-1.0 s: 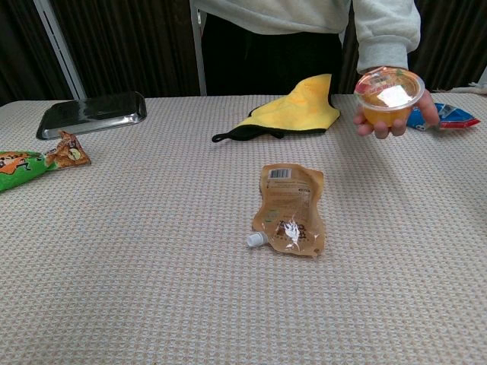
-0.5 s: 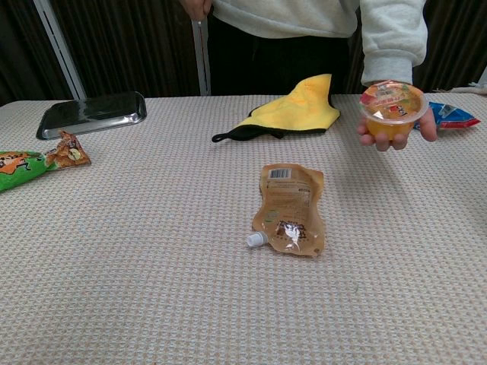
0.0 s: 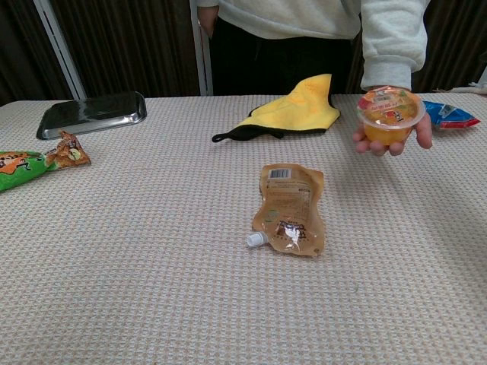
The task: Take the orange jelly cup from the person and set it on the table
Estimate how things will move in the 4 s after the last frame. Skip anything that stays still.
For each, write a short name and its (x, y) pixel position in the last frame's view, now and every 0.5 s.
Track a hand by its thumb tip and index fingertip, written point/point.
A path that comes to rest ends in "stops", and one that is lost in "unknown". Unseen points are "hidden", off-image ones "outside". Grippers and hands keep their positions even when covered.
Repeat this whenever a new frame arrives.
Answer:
orange jelly cup: (390, 115) (384, 119) (380, 119) (378, 122) (373, 97) (454, 81) (485, 172) (482, 186) (484, 211)
human hand on the right: (426, 145)/(395, 153) (421, 152)/(388, 157) (419, 154)/(384, 156) (416, 159)/(382, 160) (422, 158)/(374, 164) (423, 152)/(370, 167) (425, 151)/(370, 170) (420, 153)/(364, 172) (418, 153)/(363, 172)
five-fingered robot hand: outside (412, 138)/(387, 65) (379, 135)/(361, 72) (381, 140)/(367, 94) (371, 115)/(363, 68) (460, 102)/(446, 50) (485, 189)/(477, 144) (485, 202)/(473, 157) outside

